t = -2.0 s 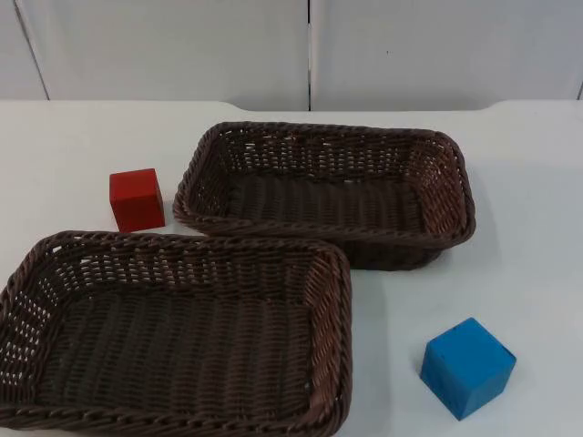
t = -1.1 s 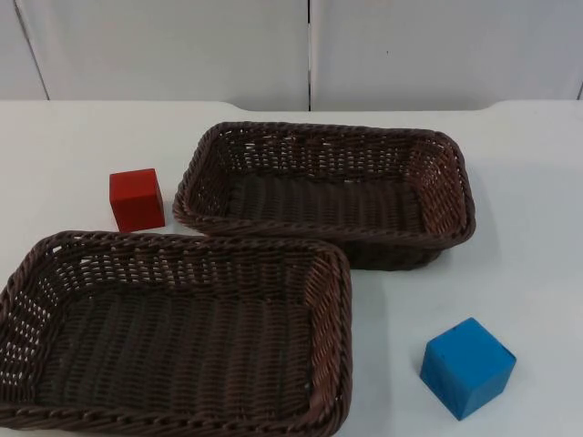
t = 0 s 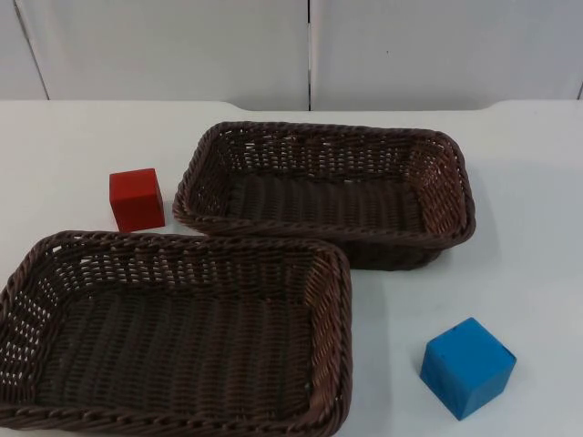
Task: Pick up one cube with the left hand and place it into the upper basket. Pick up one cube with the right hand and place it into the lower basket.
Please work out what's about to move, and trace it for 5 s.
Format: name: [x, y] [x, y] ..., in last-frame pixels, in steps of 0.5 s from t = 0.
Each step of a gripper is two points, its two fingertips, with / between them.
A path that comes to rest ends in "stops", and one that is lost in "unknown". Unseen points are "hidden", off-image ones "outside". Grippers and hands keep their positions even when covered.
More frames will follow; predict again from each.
red cube: [137, 199] [137, 199] [137, 199] [137, 199] [137, 199] [137, 199] [137, 199] [137, 199] [137, 199] [135, 196] [126, 179]
robot's left gripper: outside outside outside/[4, 64] outside/[55, 46] [58, 80]/[133, 97] [85, 131]/[154, 146] [93, 145]/[164, 149] [94, 161]/[163, 164] [99, 186]/[166, 189] [106, 198]/[161, 200] [116, 197]/[152, 198]

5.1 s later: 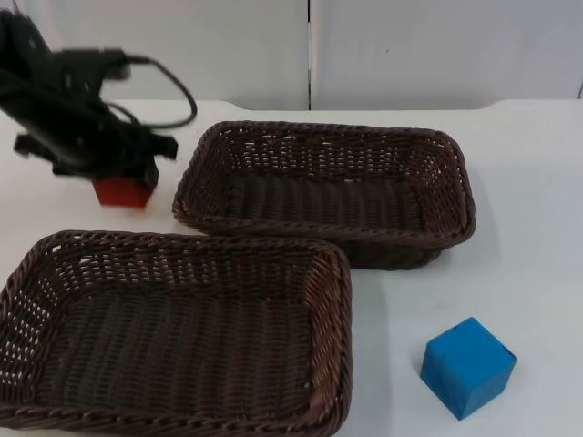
red cube: [124, 176] [98, 66] [104, 68] [134, 70] [180, 100] [227, 129] [264, 161] [263, 175] [263, 185] [261, 191] [258, 189]
robot's left gripper: [113, 174]/[150, 175] [89, 64]/[131, 66] [93, 68]/[135, 67] [126, 70]/[167, 69] [207, 73]/[248, 76] [256, 91]/[296, 98] [257, 153]/[294, 161] [256, 163]/[292, 171] [259, 179]/[294, 188] [250, 189]/[303, 202] [247, 91]/[321, 101]

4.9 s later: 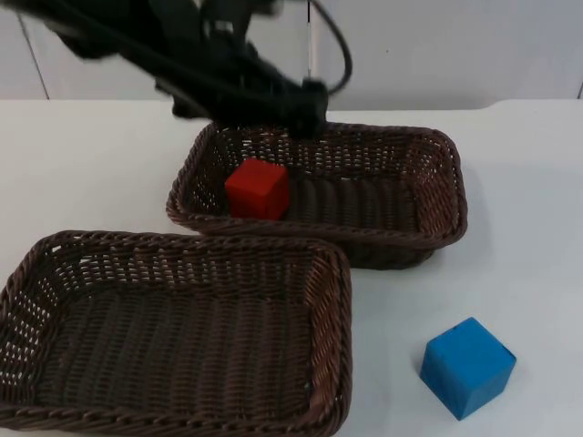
robot's left gripper: [248, 117]/[319, 128] outside outside outside outside outside outside stops

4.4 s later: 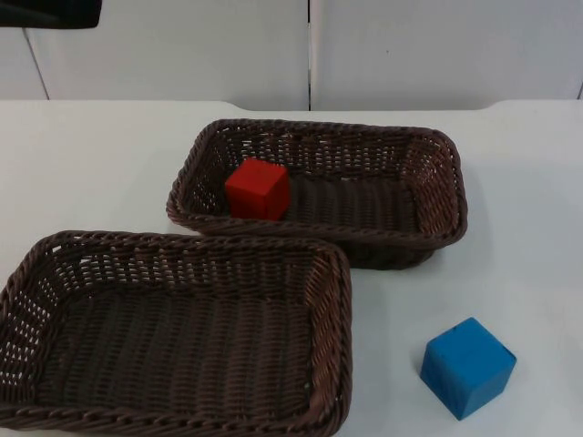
blue cube: [468, 368] [468, 368] [468, 368] [468, 364] [467, 346] [465, 328] [467, 263] [451, 202] [344, 217] [216, 276] [194, 348]
robot's right gripper: outside outside [569, 311]/outside [456, 356]/[534, 314] [435, 388]/[502, 349] [446, 371]/[486, 349] [455, 234]/[500, 216] [461, 207]/[507, 191] [341, 200]/[387, 177] [167, 284]/[214, 251] [177, 360]/[217, 325]

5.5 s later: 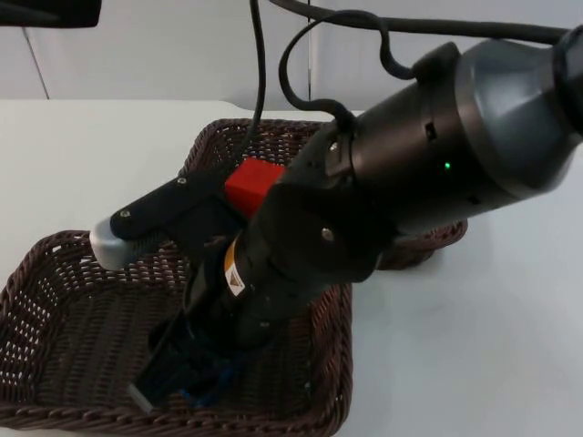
robot's right gripper: [176, 369]/[218, 331] [177, 369]/[230, 323] [147, 204]/[215, 165] [161, 177]/[232, 137] [248, 145]/[320, 104] [416, 114]/[478, 68] outside outside outside outside outside

